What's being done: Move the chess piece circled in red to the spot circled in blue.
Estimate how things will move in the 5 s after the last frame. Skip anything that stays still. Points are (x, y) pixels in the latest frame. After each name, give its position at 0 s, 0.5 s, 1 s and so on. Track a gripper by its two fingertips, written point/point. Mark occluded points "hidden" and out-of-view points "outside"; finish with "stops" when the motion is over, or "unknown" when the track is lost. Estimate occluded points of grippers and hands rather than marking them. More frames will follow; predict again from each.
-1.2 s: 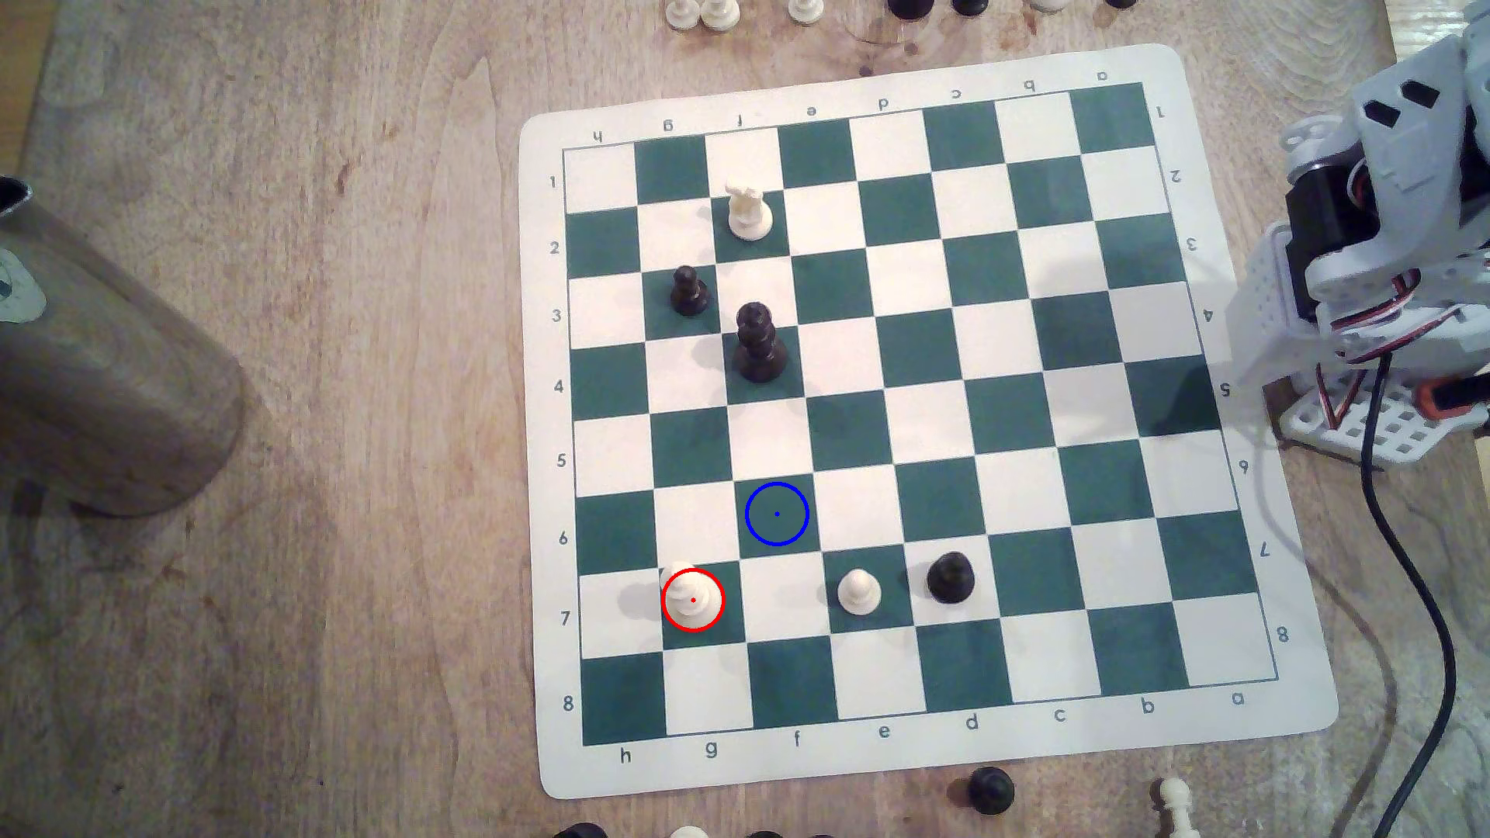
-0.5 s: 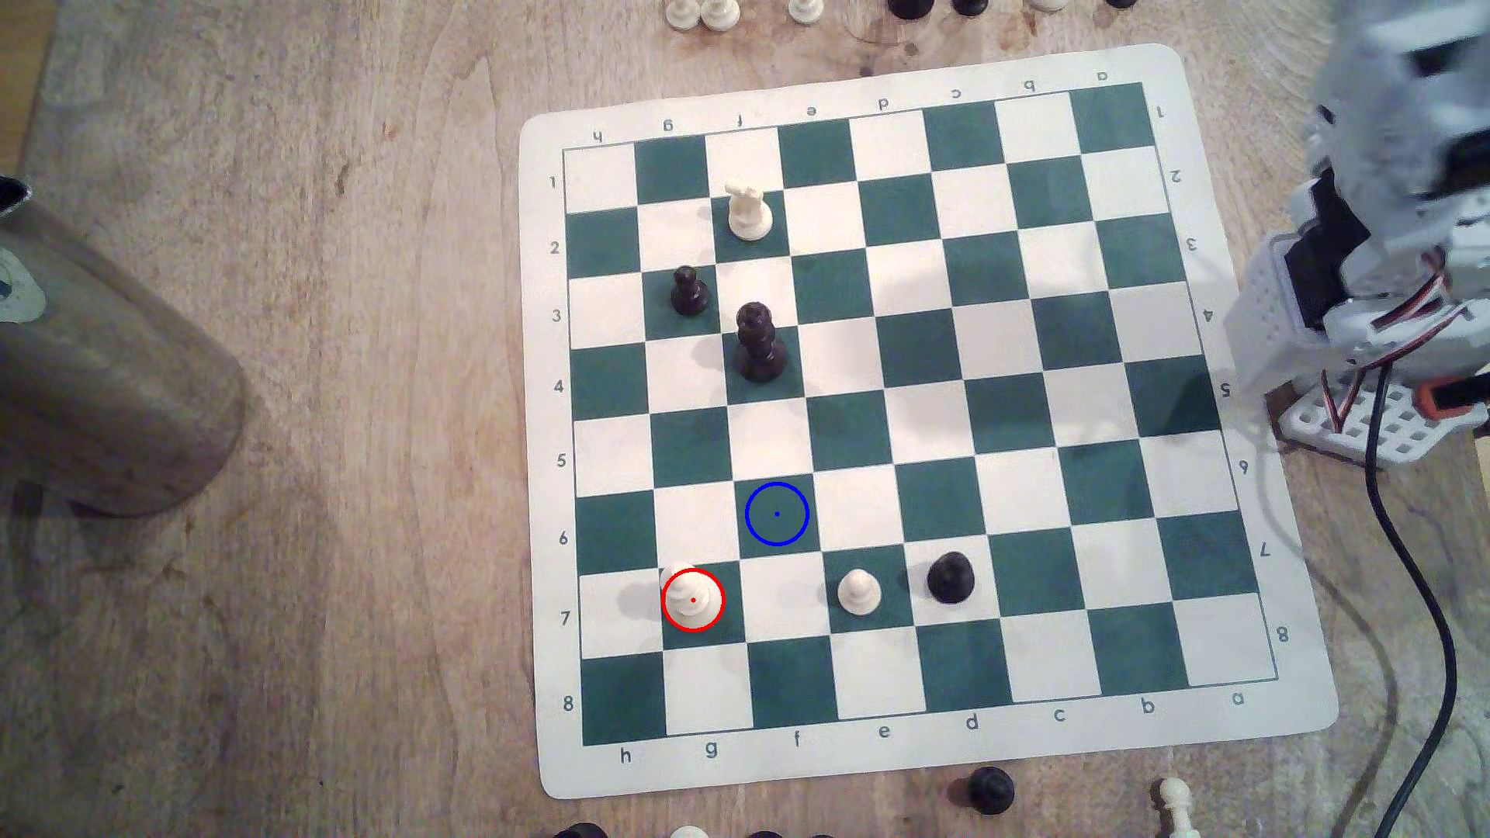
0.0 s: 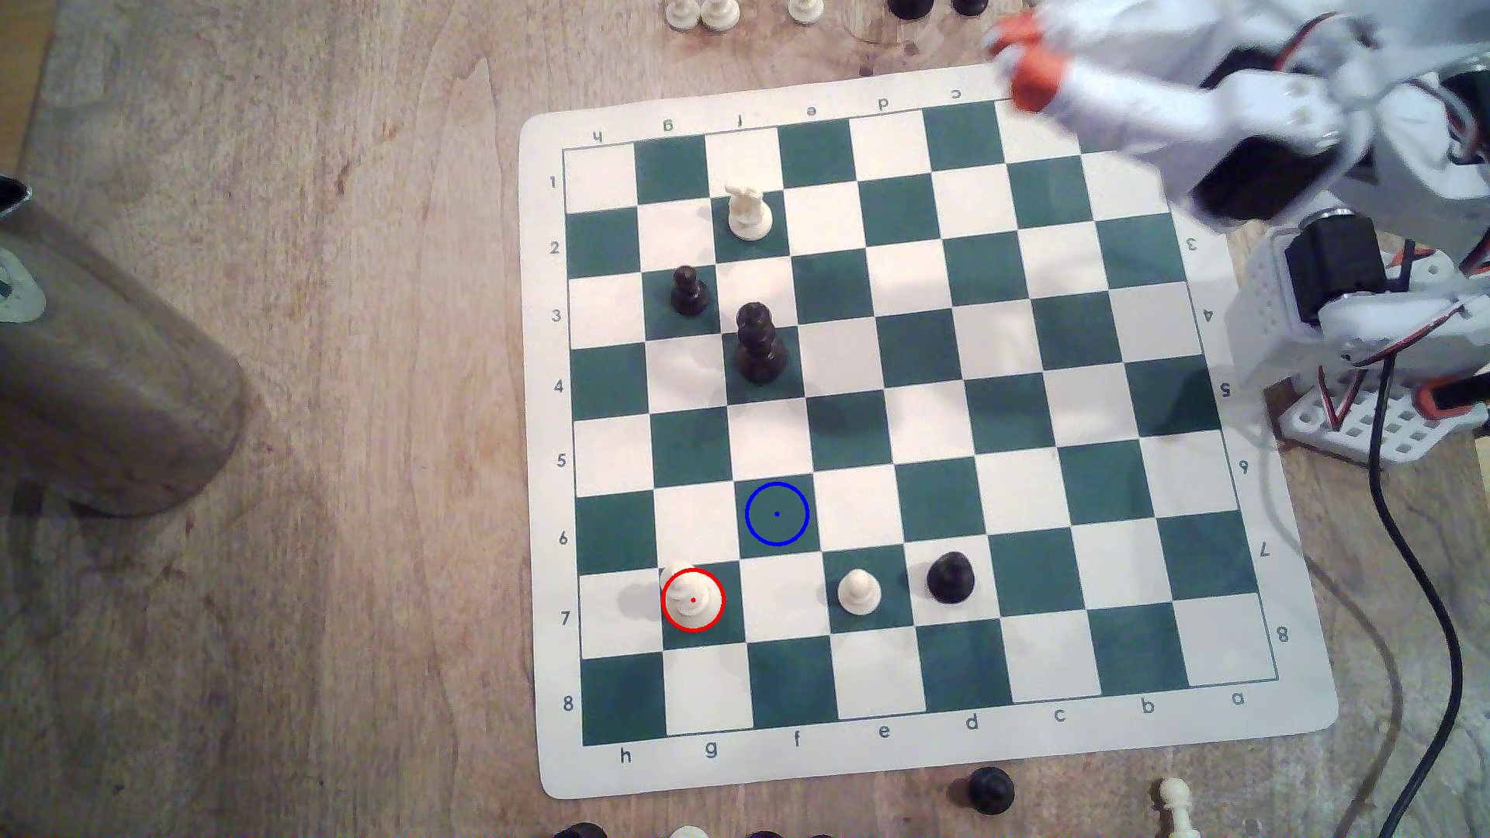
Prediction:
white chess piece: (689, 596) (689, 596) (689, 596) (689, 596) (689, 596) (689, 596) (689, 596) (689, 596) (689, 596) (689, 596) (707, 548)
gripper: (952, 80)/(952, 80) (825, 349)/(830, 365) (763, 480)/(783, 522) (731, 504)/(750, 543) (713, 547)/(734, 592) (678, 561)/(695, 599) (656, 584)/(672, 619) (652, 585)/(663, 609) (661, 585)/(675, 618) (677, 591)/(684, 606) (658, 560)/(664, 575)

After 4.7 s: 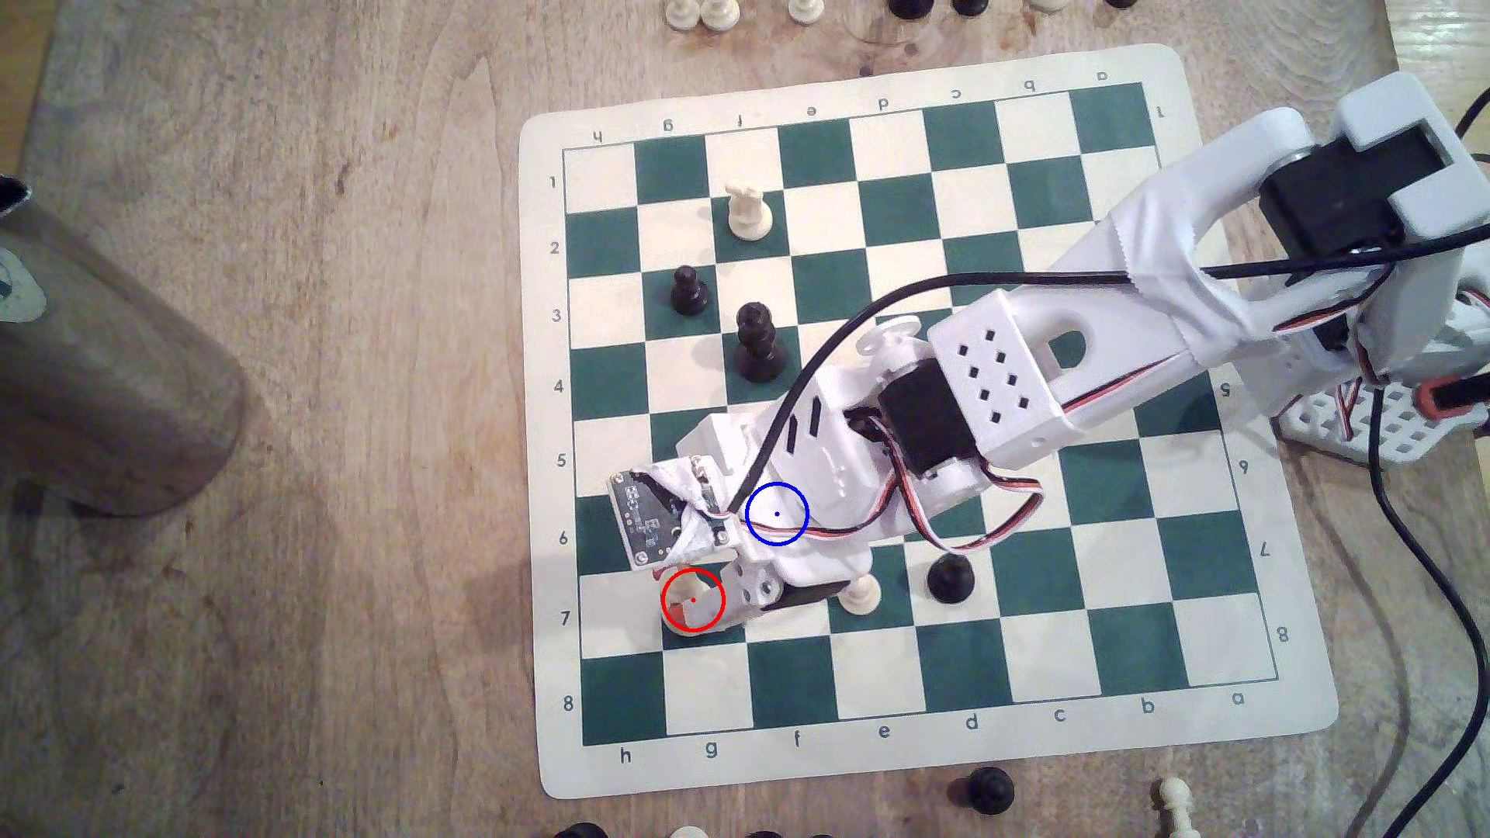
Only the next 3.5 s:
white chess piece: (689, 596) (719, 517) (766, 493) (770, 493) (771, 493) (774, 503) stops
gripper: (661, 594)/(667, 608) (691, 518)/(697, 533) (735, 487)/(741, 501) (741, 487)/(747, 502) (741, 487)/(747, 502) (744, 496)/(750, 513) (744, 500)/(753, 523) (755, 479)/(777, 538)

